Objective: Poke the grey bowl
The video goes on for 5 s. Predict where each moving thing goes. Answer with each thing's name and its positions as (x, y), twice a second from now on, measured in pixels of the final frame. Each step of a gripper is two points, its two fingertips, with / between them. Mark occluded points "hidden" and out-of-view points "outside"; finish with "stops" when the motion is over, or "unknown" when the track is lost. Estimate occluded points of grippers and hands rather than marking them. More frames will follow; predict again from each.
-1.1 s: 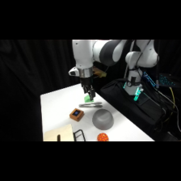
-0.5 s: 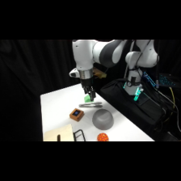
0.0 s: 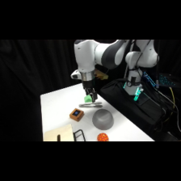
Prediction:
black two-finger robot gripper: (87, 95)/(93, 102) (91, 98)/(98, 106) (96, 101)/(103, 109) (101, 104)/(108, 111) (105, 108)/(109, 111) (106, 111)/(107, 111) (105, 113)/(106, 114) (105, 115)/(106, 116) (105, 116)/(106, 116) (104, 115)/(105, 115) (103, 114)/(104, 114)

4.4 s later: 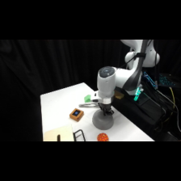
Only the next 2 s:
black two-finger robot gripper: (104, 115)/(105, 116) (103, 114)/(104, 114) (102, 112)/(103, 113) (101, 111)/(102, 111) (98, 107)/(104, 112)

